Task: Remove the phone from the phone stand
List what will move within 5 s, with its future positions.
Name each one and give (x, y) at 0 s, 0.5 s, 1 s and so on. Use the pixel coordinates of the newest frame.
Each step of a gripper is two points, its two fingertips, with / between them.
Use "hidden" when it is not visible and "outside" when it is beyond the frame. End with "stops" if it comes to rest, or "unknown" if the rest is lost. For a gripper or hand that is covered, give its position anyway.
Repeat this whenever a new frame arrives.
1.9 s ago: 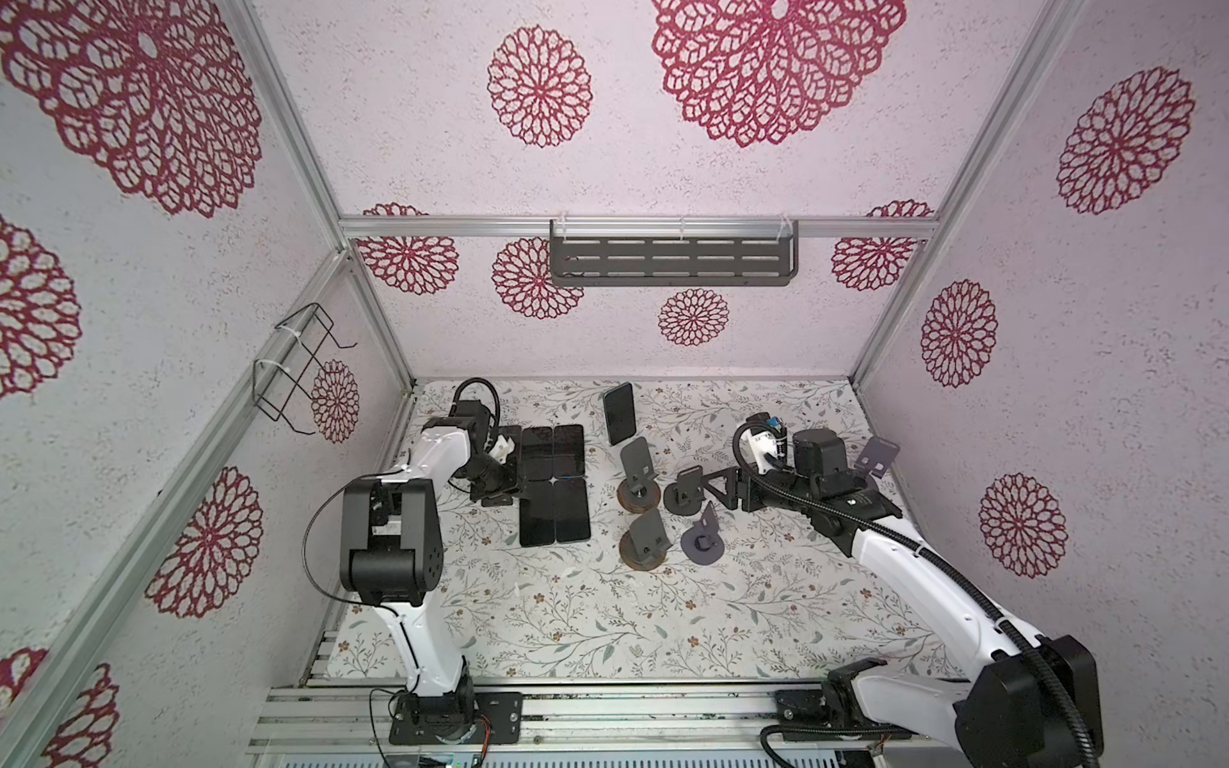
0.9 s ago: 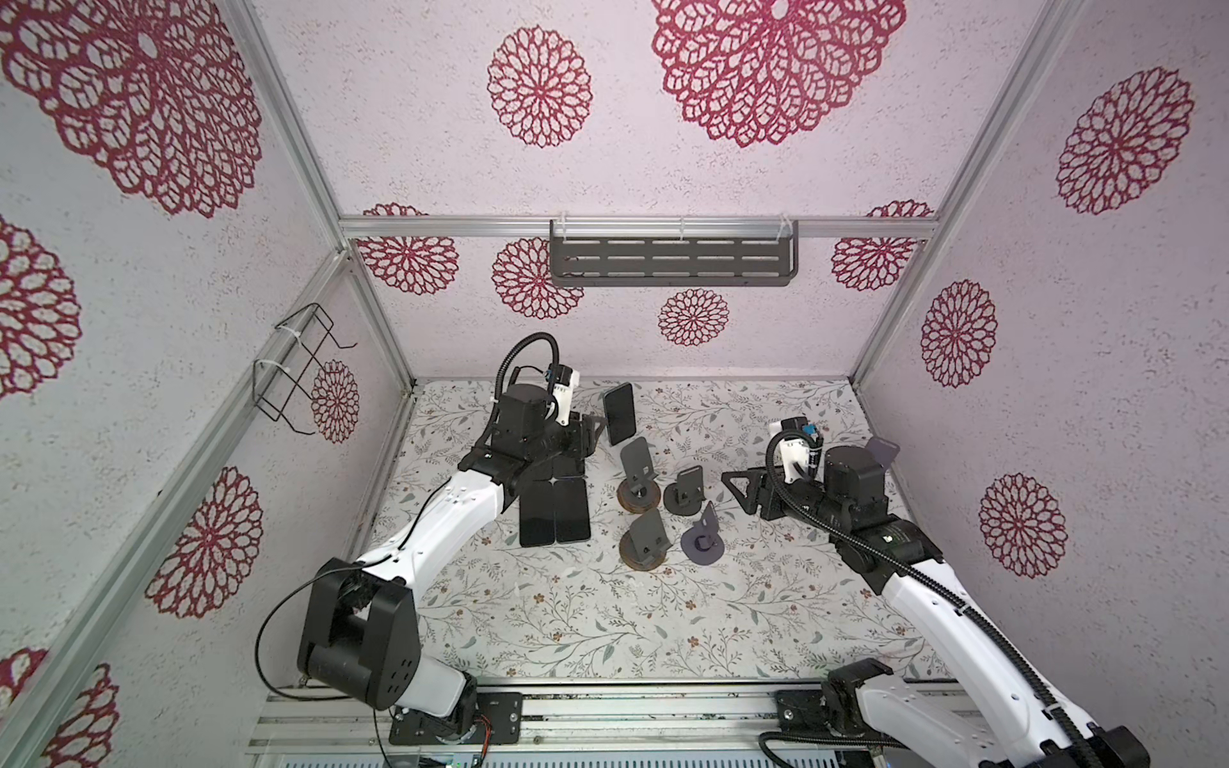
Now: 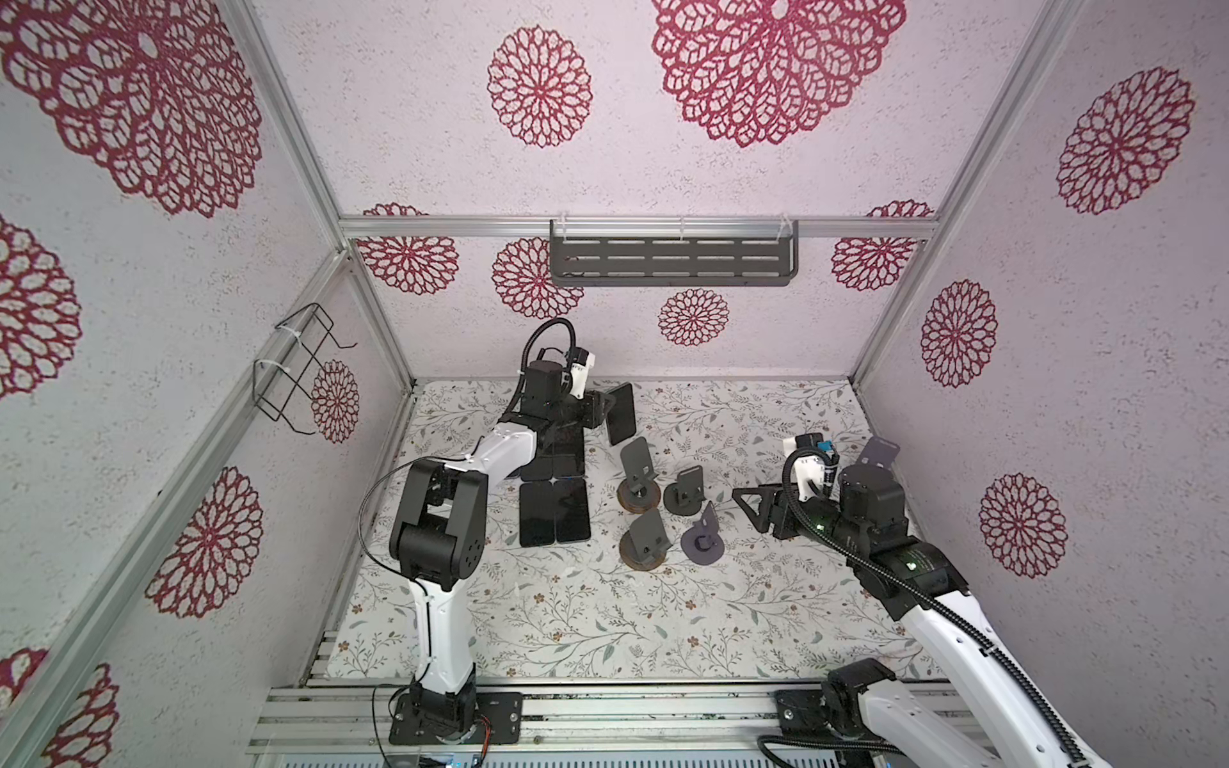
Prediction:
black smartphone: (620, 413) (624, 413) (625, 409) (617, 399) (624, 451) (649, 491) (662, 495) (663, 501) (663, 501) (664, 489) (667, 474)
robot's left gripper: (600, 396)/(614, 400) (614, 399)/(617, 400) (616, 405)/(619, 406) (605, 359)/(609, 360) (604, 459)/(607, 460) (635, 469)/(637, 471) (647, 474)/(648, 476) (648, 479)/(649, 481) stops
robot's right gripper: (734, 493)/(759, 490) (736, 498)/(761, 495) (735, 498)/(761, 495) (720, 495)/(745, 486) (698, 502)/(709, 488) (681, 518)/(684, 497) (676, 517)/(679, 495) (677, 508)/(677, 496) (674, 501)/(674, 498) (674, 491)/(674, 489) (682, 472)/(682, 470)

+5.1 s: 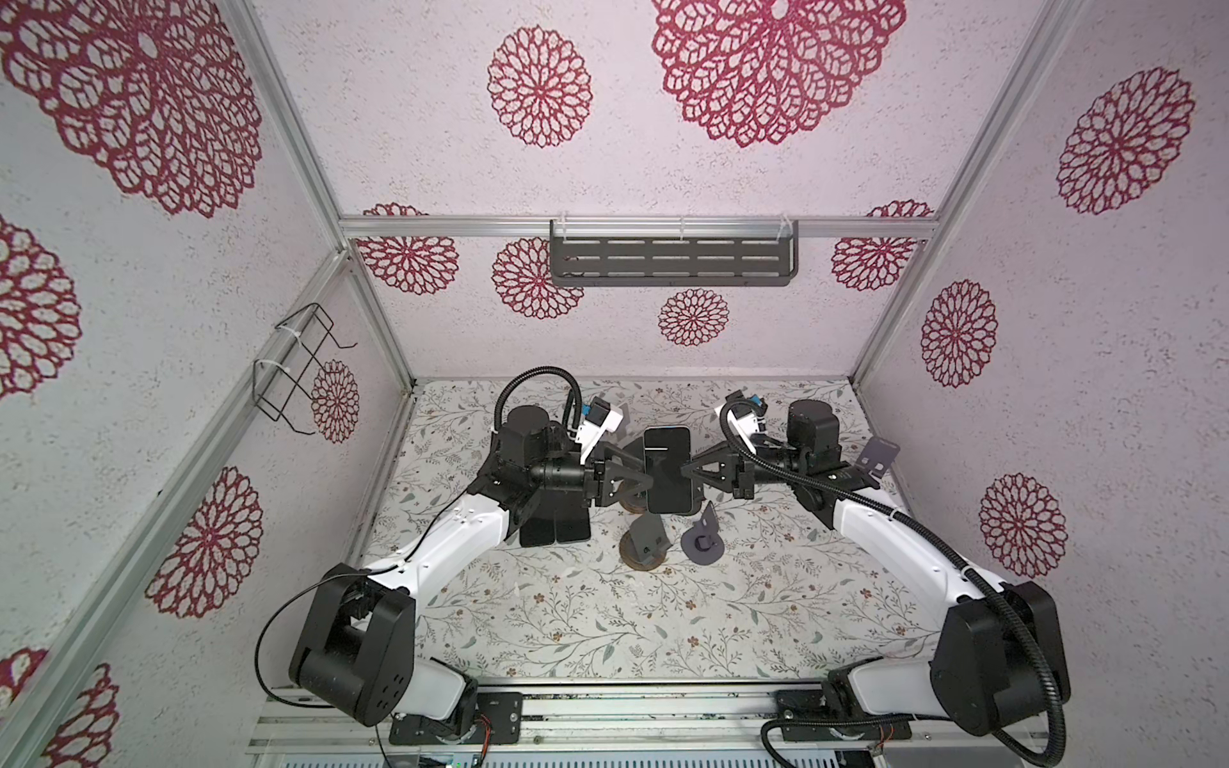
black smartphone: (668, 470) (668, 465) (668, 459) (668, 458) (666, 458) (636, 464) (538, 475) (496, 505) (491, 515) (496, 514) (501, 511)
robot's left gripper: (649, 469)/(652, 483) (651, 466)/(653, 476) (652, 469)/(654, 476) (654, 468)/(654, 471) (654, 466)/(655, 469) (632, 468)/(634, 470) (528, 483)/(531, 482) (485, 514)/(489, 512) (485, 520)/(489, 518) (489, 518)/(493, 516) (493, 513)/(496, 511)
robot's right gripper: (682, 469)/(682, 467) (682, 463)/(681, 461) (681, 459)/(681, 457) (680, 459)/(680, 457) (680, 461)/(678, 451) (686, 454)/(687, 444) (690, 461)/(694, 452) (698, 476)/(702, 467) stops

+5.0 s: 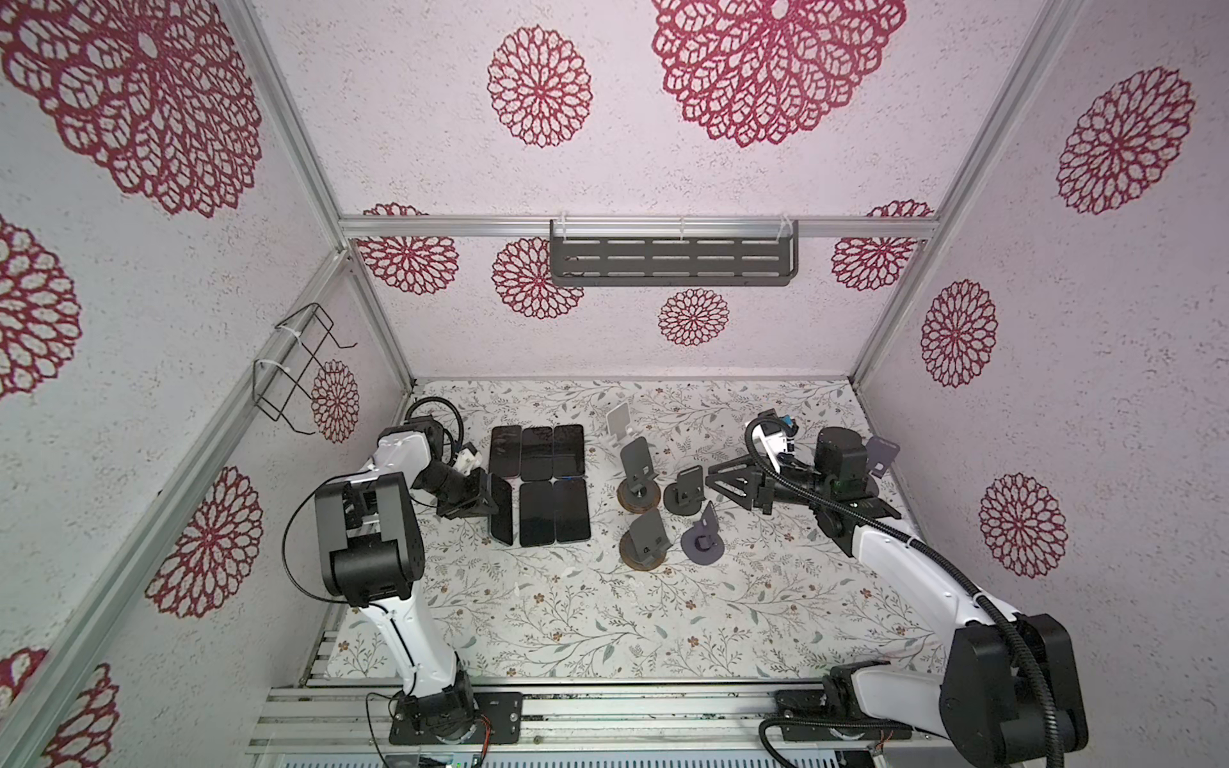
robot's left gripper: (493, 513)/(496, 511) (496, 514)/(499, 512) (497, 513)/(502, 511) (489, 525)/(501, 519) (488, 530)/(502, 522) (485, 530)/(504, 520) (469, 515)/(494, 506) (447, 482)/(498, 479) (411, 490)/(462, 477) (413, 493)/(461, 479) (420, 478)/(468, 466)
robot's right gripper: (706, 480)/(709, 471) (706, 481)/(709, 472) (708, 480)/(710, 471) (708, 481)/(711, 471) (708, 481)/(711, 472) (708, 481)/(711, 472) (709, 484)/(714, 477) (740, 453)/(756, 447) (784, 469)/(835, 477) (800, 487)/(852, 499) (798, 490)/(850, 500)

